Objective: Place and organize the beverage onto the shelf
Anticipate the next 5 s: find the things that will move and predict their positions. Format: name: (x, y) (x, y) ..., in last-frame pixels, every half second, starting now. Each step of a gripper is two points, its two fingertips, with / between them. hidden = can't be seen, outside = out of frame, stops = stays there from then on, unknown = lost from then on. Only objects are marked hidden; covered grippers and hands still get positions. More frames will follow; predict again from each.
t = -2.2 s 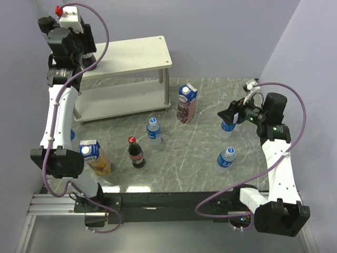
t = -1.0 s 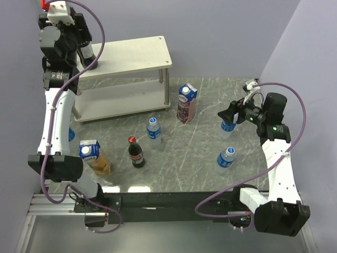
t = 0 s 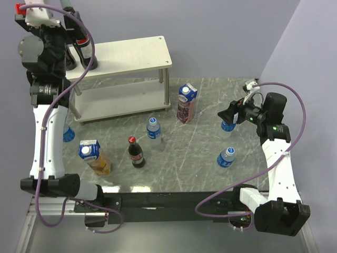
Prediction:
glass Coca-Cola bottle: (136, 153) (136, 153) (136, 153) (136, 153) (136, 153) (136, 153) (135, 153) (138, 155) (162, 141) (180, 136) (186, 129)
robot's left gripper: (47, 13)/(77, 12) (49, 33)/(78, 32) (90, 93)/(111, 101) (99, 118)/(118, 127) (92, 120)/(112, 126) (90, 121)/(111, 126) (88, 122)/(108, 126) (89, 122)/(110, 127) (110, 119)/(125, 129) (146, 122)/(155, 136) (175, 121)/(184, 138)
robot's right gripper: (218, 113)/(230, 107) (218, 114)/(229, 107) (211, 126)/(219, 112) (175, 157)/(170, 137) (142, 154)/(142, 136) (131, 153)/(134, 137) (124, 149)/(126, 143) (129, 149)/(131, 143) (153, 133)/(156, 127) (178, 122)/(182, 117) (183, 112)/(187, 107)

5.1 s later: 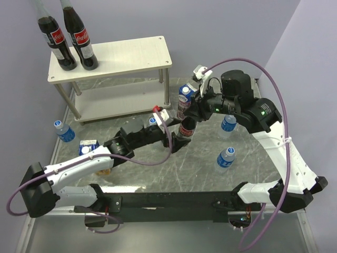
glass Coca-Cola bottle: (188, 126) (191, 126) (194, 125) (193, 127) (189, 131) (182, 126) (158, 94) (128, 56) (114, 47) (106, 41) (105, 37)
robot's left gripper: (181, 122)/(190, 139) (189, 120)/(201, 137) (193, 117)/(203, 132) (195, 118)/(204, 129) (190, 126)/(198, 137) (185, 121)/(193, 132) (158, 88)/(171, 95) (123, 51)/(140, 56) (112, 49)/(128, 52) (100, 39)/(116, 41) (101, 37)/(116, 39)
robot's right gripper: (184, 112)/(188, 107) (189, 110)/(193, 106) (192, 108)/(196, 104) (193, 106)/(197, 102) (190, 106)/(201, 92) (219, 93)/(236, 82) (217, 110)/(230, 103) (212, 113)/(224, 105) stops

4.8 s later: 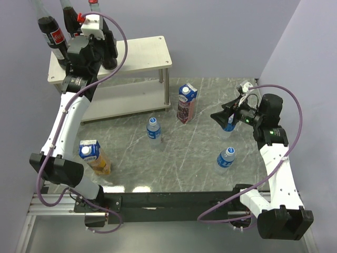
robot's left gripper: (100, 38)/(115, 39) (101, 36)/(117, 38) (101, 37)/(116, 39) (101, 38)/(115, 40) (101, 38)/(116, 40) (101, 38)/(115, 40) (94, 31)/(114, 33) (90, 27)/(112, 30) (83, 22)/(107, 25) (78, 33)/(103, 37) (96, 81)/(116, 88)

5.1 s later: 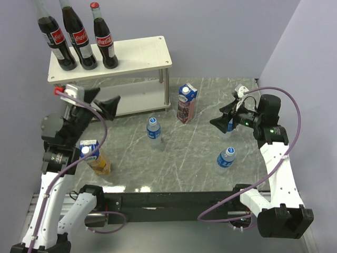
robot's left gripper: (100, 88)/(119, 95) (109, 106)/(126, 113) (110, 110)/(127, 117) (110, 111)/(127, 118) (110, 111)/(127, 118) (121, 113)/(136, 122) (133, 124)/(146, 136) (134, 125)/(147, 138) stops
robot's right gripper: (210, 121)/(219, 110) (209, 123)/(218, 113) (206, 125)/(214, 114) (200, 125)/(209, 115) (191, 118)/(200, 108) (185, 122)/(192, 111) (169, 126)/(174, 113) (152, 127)/(158, 115) (149, 129)/(154, 119) (149, 127)/(152, 121) (151, 127)/(154, 122)

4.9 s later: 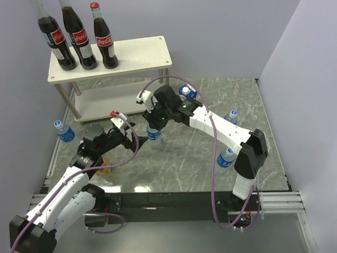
blue-label water bottle: (154, 134) (157, 134) (157, 129) (158, 127) (159, 125) (157, 127) (157, 117) (157, 106) (157, 94) (156, 90) (157, 90)
robot's left gripper: (135, 124)/(148, 137) (140, 122)/(152, 135) (149, 124)/(160, 138) (152, 120)/(163, 132) (157, 120)/(165, 129) (155, 124)/(163, 132) (153, 121)/(162, 128) (154, 103)/(165, 108) (153, 89)/(164, 93) (152, 87)/(163, 90) (152, 86)/(163, 89)
robot's right gripper: (151, 127)/(154, 122) (155, 124)/(158, 119) (154, 119)/(158, 115) (156, 118)/(159, 113) (157, 117)/(160, 112) (155, 116)/(163, 106) (180, 108)/(189, 98) (204, 109)/(215, 100) (203, 110)/(213, 101) stops

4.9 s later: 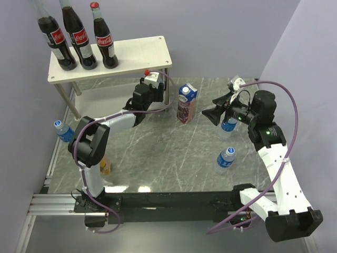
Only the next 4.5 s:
robot's left gripper: (152, 86)/(163, 89) (152, 85)/(163, 88) (148, 84)/(163, 88) (147, 85)/(163, 90) (146, 78)/(163, 82) (145, 81)/(162, 85) (144, 91)/(160, 98) (136, 94)/(153, 104) (130, 113)/(146, 122) (128, 113)/(145, 123)
robot's right gripper: (202, 111)/(212, 101) (202, 111)/(212, 101) (202, 111)/(212, 101) (202, 112)/(212, 102) (203, 111)/(212, 102) (203, 111)/(212, 102) (203, 112)/(212, 102) (215, 105)/(228, 98) (227, 107)/(238, 105) (227, 112)/(237, 110)

